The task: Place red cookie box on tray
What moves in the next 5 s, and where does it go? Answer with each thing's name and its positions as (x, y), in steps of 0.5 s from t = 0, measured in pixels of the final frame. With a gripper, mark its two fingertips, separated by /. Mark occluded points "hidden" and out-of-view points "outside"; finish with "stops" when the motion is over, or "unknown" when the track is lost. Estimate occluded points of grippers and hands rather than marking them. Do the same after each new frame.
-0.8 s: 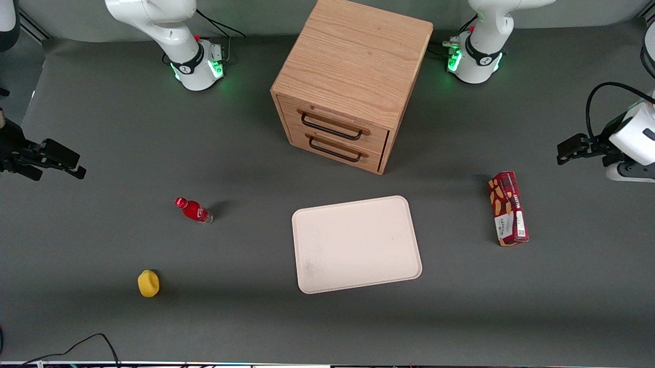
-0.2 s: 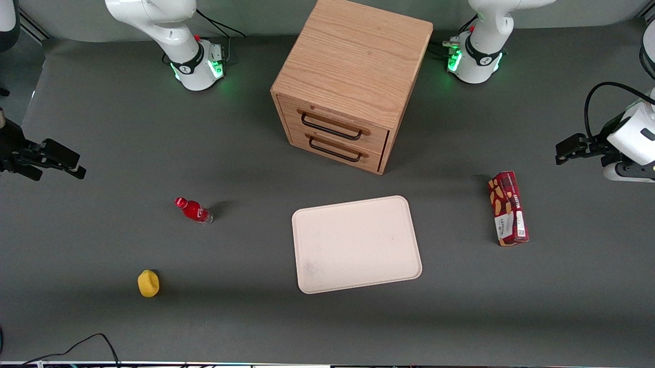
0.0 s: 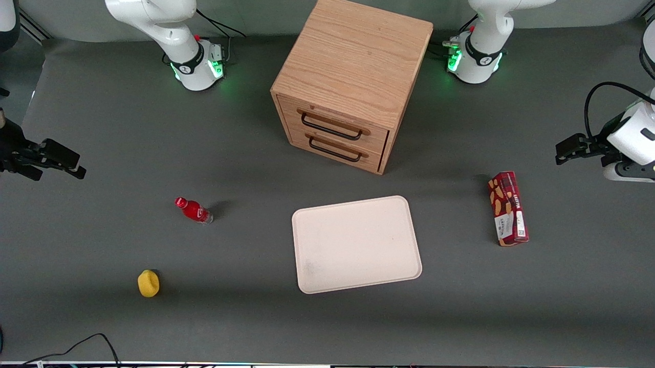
red cookie box: (509, 209) (509, 209) (509, 209) (509, 209) (509, 209) (508, 209) (503, 217) (499, 226) (491, 233) (452, 232) (425, 232)
gripper: (558, 162)/(600, 163) (558, 162)/(600, 163) (558, 161)/(600, 163) (558, 161)/(599, 163) (555, 163)/(596, 165) (525, 195)/(559, 197) (497, 224)/(526, 225) (508, 225)/(515, 225) (500, 234)/(502, 233) (444, 234)/(446, 234) (429, 233)/(431, 232)

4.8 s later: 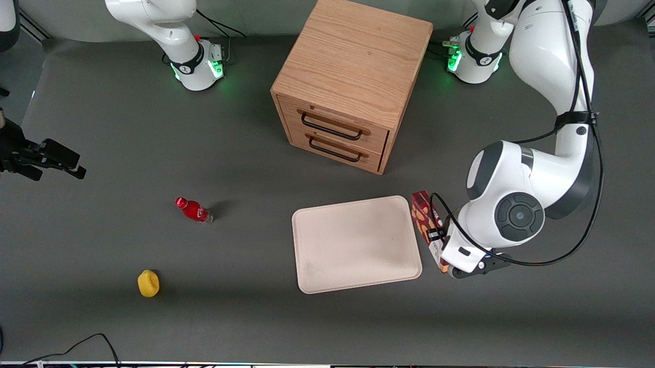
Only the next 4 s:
red cookie box: (432, 231) (418, 232) (404, 234) stops
gripper: (442, 232)/(444, 231) (415, 232)/(417, 232) (403, 240)/(416, 237) (400, 237)/(431, 229) (476, 210)/(514, 205) (548, 175)/(590, 174) (575, 161)/(618, 160) (556, 161)/(598, 161) (537, 170)/(578, 170)

